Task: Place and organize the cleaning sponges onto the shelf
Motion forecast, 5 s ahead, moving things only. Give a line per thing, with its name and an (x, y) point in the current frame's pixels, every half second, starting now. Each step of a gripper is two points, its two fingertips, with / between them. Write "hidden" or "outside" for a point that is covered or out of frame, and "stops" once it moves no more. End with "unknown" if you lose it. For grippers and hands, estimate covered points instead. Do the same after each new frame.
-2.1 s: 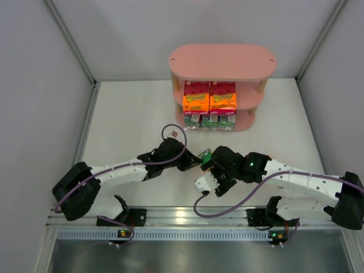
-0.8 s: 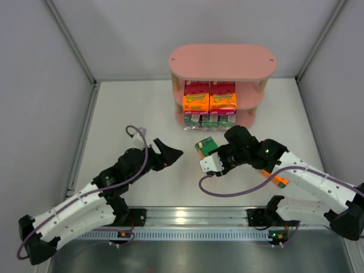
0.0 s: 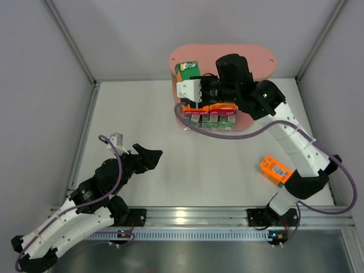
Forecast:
green and orange sponge pack: (189, 79) (198, 60) (201, 64) stops
robot's left gripper: (147, 154)/(161, 151) (146, 156)/(161, 152) (146, 157)/(161, 153) (146, 157)/(161, 153) (146, 157)/(160, 153) (146, 157)/(160, 153) (146, 158)/(160, 154) (146, 158)/(159, 154) (146, 159)/(160, 156) (155, 161)/(172, 163) (167, 169)/(182, 173)
robot's right gripper: (193, 95)/(193, 84) (198, 75)/(199, 65) (198, 79)/(200, 61) (196, 80)/(199, 56) (207, 72)/(217, 48) (207, 77)/(216, 60) (206, 74)/(217, 59) (208, 70)/(219, 56) (212, 87)/(223, 67) (258, 147)/(271, 134) (265, 174)/(277, 157)

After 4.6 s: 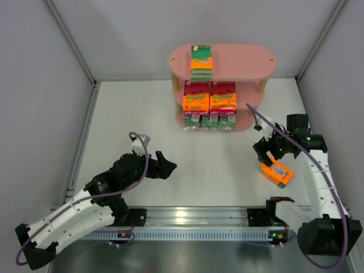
green and orange sponge pack: (276, 171) (276, 171) (276, 172) (275, 173) (267, 158) (246, 142) (233, 135) (232, 134) (231, 134) (229, 137) (222, 152)
robot's left gripper: (159, 162)/(175, 165) (169, 171)/(183, 175) (173, 172)/(186, 175) (181, 174)/(192, 176) (189, 174)/(198, 176) (209, 143)/(221, 146) (214, 135)/(229, 137) (216, 132)/(230, 135) (220, 131)/(232, 133) (223, 132)/(231, 134) (213, 144)/(220, 150)
robot's right gripper: (259, 159)/(272, 145) (266, 177)/(278, 160) (274, 180)/(285, 163) (273, 182)/(279, 169) (264, 170)/(271, 158) (237, 148)/(244, 137) (226, 144)/(232, 133) (225, 142)/(232, 130) (223, 143)/(230, 132) (224, 146)/(232, 132) (234, 161)/(237, 137)

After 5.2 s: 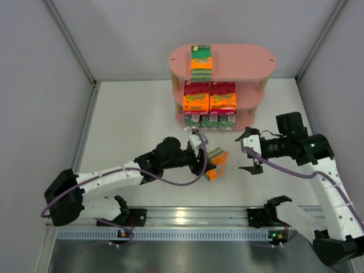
green and orange sponge pack: (216, 164) (210, 172) (208, 172) (208, 170) (213, 156) (233, 95) (247, 51) (233, 61) (229, 61) stops
robot's left gripper: (211, 157)/(216, 166) (206, 165)/(209, 176) (205, 165)/(208, 175) (203, 162)/(207, 174) (181, 149)/(193, 167) (152, 139)/(171, 151) (152, 140)/(171, 152) stops
robot's right gripper: (238, 167)/(235, 141) (222, 175)/(216, 159) (215, 169)/(213, 162) (214, 167)/(214, 166) (220, 159)/(220, 158) (240, 99)/(240, 98) (248, 61)/(249, 60) (230, 77)/(231, 76) (228, 78)/(229, 77) (224, 86)/(227, 75) (227, 88)/(232, 71)

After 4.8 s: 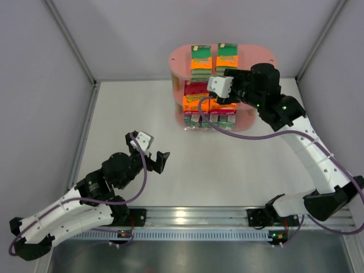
robot's right gripper: (225, 87)/(229, 72) (228, 88)/(234, 69) (249, 47)/(254, 45) (248, 47)/(251, 46) (239, 53)/(242, 53) (235, 55)/(239, 53) (236, 54)/(241, 53) (236, 54)/(240, 52) (235, 54)/(240, 54) (232, 55)/(239, 54) (231, 55)/(240, 54)

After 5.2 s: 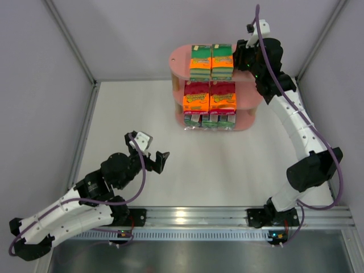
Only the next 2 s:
robot's left gripper: (149, 141)/(168, 152) (147, 140)/(167, 151) (136, 136)/(158, 144) (134, 136)/(157, 144) (135, 139)/(157, 147)
robot's right gripper: (232, 55)/(241, 53) (249, 61)/(265, 54) (259, 116)/(283, 101) (262, 137)/(286, 132) (269, 133)/(293, 134)

